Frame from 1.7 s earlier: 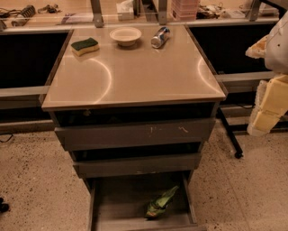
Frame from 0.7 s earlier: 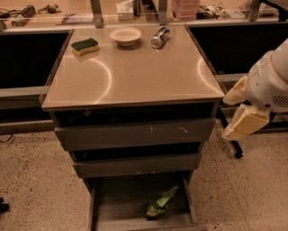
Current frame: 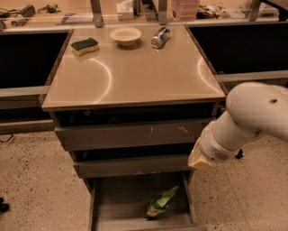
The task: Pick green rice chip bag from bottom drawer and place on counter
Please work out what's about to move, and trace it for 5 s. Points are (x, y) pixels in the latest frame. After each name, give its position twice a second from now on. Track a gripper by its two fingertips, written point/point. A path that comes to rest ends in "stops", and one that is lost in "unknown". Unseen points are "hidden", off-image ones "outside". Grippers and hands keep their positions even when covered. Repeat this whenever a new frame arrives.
robot gripper: (189, 160)/(189, 165) (191, 166)/(191, 171) (192, 171)/(192, 176) (193, 181)/(194, 185) (190, 187)/(191, 191) (187, 194)/(188, 197) (184, 196)/(185, 200) (178, 198)/(179, 202) (174, 198)/(176, 202) (173, 199)/(176, 203) (171, 198)/(173, 202)

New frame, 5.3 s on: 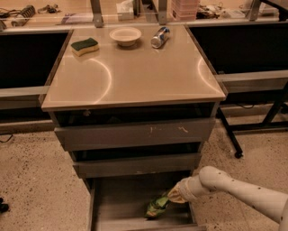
green rice chip bag: (161, 203) (161, 203) (161, 203) (160, 203) (158, 204) (158, 204) (159, 203) (160, 189) (162, 169) (163, 155) (162, 155)
robot gripper: (168, 196)/(170, 200) (160, 186)/(175, 205) (156, 182)/(176, 207) (157, 184)/(173, 206) (161, 189)/(168, 200) (162, 192)/(166, 199) (163, 191)/(167, 198) (165, 178)/(169, 184) (166, 157)/(171, 164) (167, 141)/(171, 148) (165, 141)/(169, 148)

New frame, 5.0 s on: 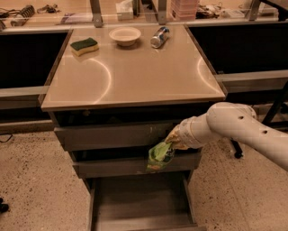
green rice chip bag: (162, 155) (156, 156) (148, 150) (146, 147) (144, 139) (152, 111) (154, 79) (150, 75) (145, 71) (144, 69) (142, 68)
robot gripper: (165, 141)/(169, 148) (159, 139)/(164, 147) (150, 129)/(158, 138) (147, 126)/(155, 135) (145, 118)/(154, 127) (152, 85)/(160, 95) (155, 51)/(163, 61) (154, 47)/(161, 58) (152, 44)/(159, 55) (151, 44)/(158, 55) (150, 44)/(156, 54)

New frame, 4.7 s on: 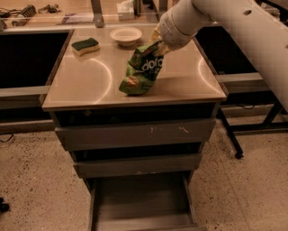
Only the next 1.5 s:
robot gripper: (150, 44)/(156, 54) (150, 43)/(156, 54) (146, 38)/(160, 60) (140, 29)/(166, 69)

